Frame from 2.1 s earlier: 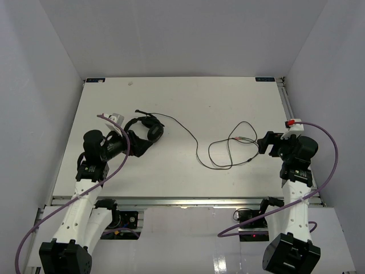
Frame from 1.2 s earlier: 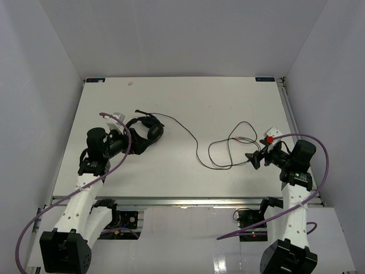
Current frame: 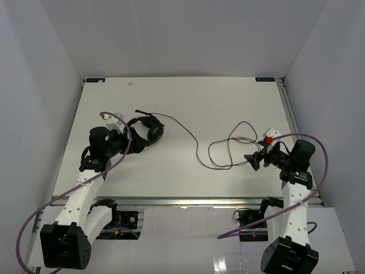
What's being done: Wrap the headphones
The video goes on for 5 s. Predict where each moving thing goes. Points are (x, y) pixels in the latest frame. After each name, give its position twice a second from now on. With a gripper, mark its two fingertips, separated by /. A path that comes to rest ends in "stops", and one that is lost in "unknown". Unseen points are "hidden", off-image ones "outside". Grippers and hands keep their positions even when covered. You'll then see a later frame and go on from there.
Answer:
black headphones: (147, 130) (147, 130) (147, 130) (147, 130) (147, 130) (147, 130) (147, 130) (146, 130) (147, 129) (160, 122) (192, 113)
robot's left gripper: (133, 141)/(147, 141) (124, 143)/(139, 138) (124, 145)/(140, 139) (124, 145)/(139, 139) (123, 143)/(139, 137) (123, 139)/(138, 133) (120, 140)/(133, 135) (123, 138)/(128, 136) (127, 139)/(128, 139) (137, 127)/(139, 126) (168, 115)/(169, 115)
robot's right gripper: (244, 155)/(258, 142) (244, 155)/(257, 143) (244, 156)/(256, 143) (244, 156)/(256, 143) (244, 156)/(256, 143) (243, 156)/(256, 143) (243, 156)/(256, 143) (243, 156)/(256, 143) (243, 156)/(256, 143) (239, 161)/(248, 145) (224, 151)/(232, 135)

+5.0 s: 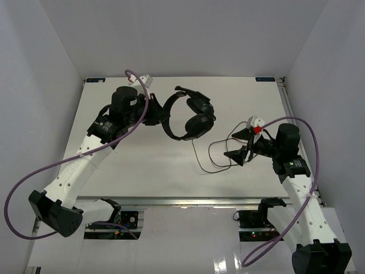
black headphones: (192, 113) (216, 112) (217, 113) (211, 110) (202, 96) (196, 95) (197, 105) (198, 109) (201, 105) (204, 96) (201, 105)
thin black headphone cable: (225, 148) (229, 147) (229, 147) (230, 145) (228, 141) (228, 141) (227, 143) (226, 143) (226, 141) stops
robot's left gripper: (168, 115)/(169, 115) (191, 111)/(193, 111) (193, 113)/(195, 113) (188, 109)/(189, 109) (174, 94)/(175, 94) (166, 93)/(168, 93) (172, 105)/(173, 105) (172, 109)/(174, 109) (172, 105)/(174, 104) (176, 97)/(177, 96) (177, 104)/(179, 104)
robot's right gripper: (224, 151)/(232, 135) (215, 146)/(219, 129) (204, 144)/(207, 127) (195, 158)/(194, 145) (195, 165)/(193, 158) (198, 164)/(198, 157) (203, 161)/(202, 152) (203, 159)/(203, 158) (210, 147)/(210, 147) (227, 141)/(227, 140) (222, 131)/(222, 131)

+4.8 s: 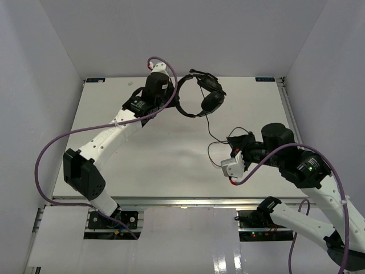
black headphones: (204, 94) (197, 127) (199, 147) (203, 159) (202, 162) (201, 160) (203, 156) (205, 157) (208, 136) (212, 112) (209, 93)
thin black headphone cable: (226, 138) (225, 141) (226, 145) (227, 148) (227, 148) (228, 148) (229, 148) (230, 149) (229, 144) (227, 138) (224, 133)
robot's left gripper: (176, 97)/(178, 97) (175, 126)/(176, 126) (182, 138)/(183, 139) (188, 146)/(189, 147) (185, 150)/(186, 151) (183, 148)/(184, 149) (182, 142)/(183, 143) (187, 141)/(188, 142) (191, 129)/(192, 129) (188, 106)/(189, 107) (182, 93)/(183, 93)
robot's right gripper: (227, 140)/(227, 140) (218, 119)/(218, 119) (213, 124)/(213, 123) (208, 130)/(208, 129) (207, 134)/(207, 133) (205, 132)/(205, 132) (208, 131)/(208, 130) (208, 131)/(209, 125) (205, 144)/(205, 135) (203, 145)/(203, 139) (203, 150)/(203, 145)

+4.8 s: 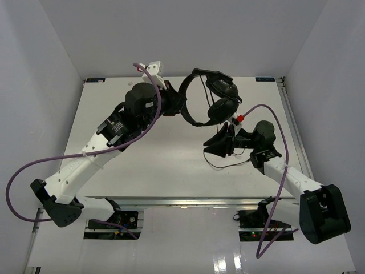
black headphones: (213, 98) (202, 85) (193, 78) (196, 96) (202, 127) (208, 142) (213, 148) (214, 151) (213, 146) (211, 142) (215, 130)
thin black headphone cable: (226, 134) (221, 130) (218, 129) (220, 134) (223, 141) (225, 143) (225, 144) (226, 145) (224, 145) (223, 145) (219, 139)
robot's left gripper: (184, 98)/(185, 97) (175, 84)/(177, 84) (166, 84)/(167, 83) (168, 105)/(169, 105) (173, 131)/(174, 131) (185, 139)/(186, 139) (193, 144)/(194, 145) (193, 143)/(195, 144) (186, 142)/(187, 143) (189, 128)/(190, 129) (194, 116)/(195, 117)
robot's right gripper: (203, 149)/(203, 144) (204, 151)/(204, 149) (200, 146)/(200, 145) (209, 141)/(209, 141) (216, 123)/(216, 121) (215, 113)/(216, 113) (211, 114)/(212, 112) (218, 116)/(218, 115) (215, 122)/(215, 121) (209, 130)/(209, 128) (198, 129)/(199, 124)

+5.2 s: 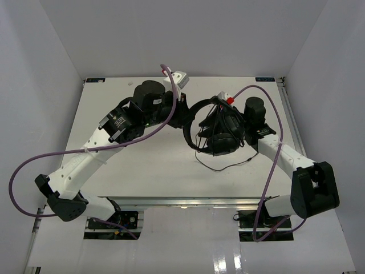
black headphones: (217, 127) (216, 123) (215, 120) (215, 112) (206, 93) (195, 84) (191, 84) (201, 114) (211, 145) (216, 155) (217, 159)
thin black headphone cable: (218, 138) (217, 135) (216, 133) (215, 128) (210, 114) (205, 109) (204, 111) (210, 128) (216, 146) (219, 151) (219, 152)
robot's left gripper: (193, 116)/(194, 117) (190, 114)/(192, 114) (190, 109)/(192, 109) (190, 105)/(192, 105) (175, 90)/(176, 90) (162, 87)/(163, 86) (163, 91)/(165, 90) (175, 104)/(176, 104) (191, 136)/(192, 136) (197, 145)/(198, 146) (200, 147)/(201, 148)
robot's right gripper: (198, 134)/(199, 124) (202, 151)/(207, 136) (193, 147)/(199, 134) (189, 151)/(190, 142) (192, 154)/(192, 154) (205, 155)/(205, 155) (219, 156)/(219, 156) (226, 135)/(226, 134) (227, 121)/(227, 121) (227, 123)/(227, 122) (222, 123)/(222, 122)

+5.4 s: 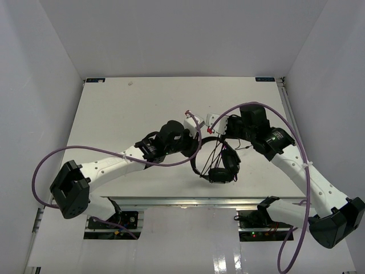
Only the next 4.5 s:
black headphones: (218, 162) (215, 160) (216, 154) (221, 140) (221, 123) (219, 109) (218, 103) (213, 90) (202, 79) (184, 69)
thin black headphone cable: (220, 154) (218, 153) (216, 151) (216, 141) (214, 128) (210, 119) (210, 114) (206, 103) (197, 93) (183, 85)
robot's left gripper: (200, 147)/(201, 147) (193, 144)/(194, 145) (197, 137)/(198, 138) (199, 130)/(200, 131) (193, 106)/(195, 106) (190, 101)/(191, 102) (188, 97)/(189, 97) (184, 88)/(186, 88) (172, 82)/(174, 82) (156, 77)/(157, 76)
robot's right gripper: (223, 124)/(223, 123) (224, 125)/(224, 124) (215, 139)/(215, 138) (204, 144)/(205, 142) (203, 151)/(203, 145) (203, 155)/(202, 150) (202, 157)/(202, 153) (202, 157)/(202, 154) stops

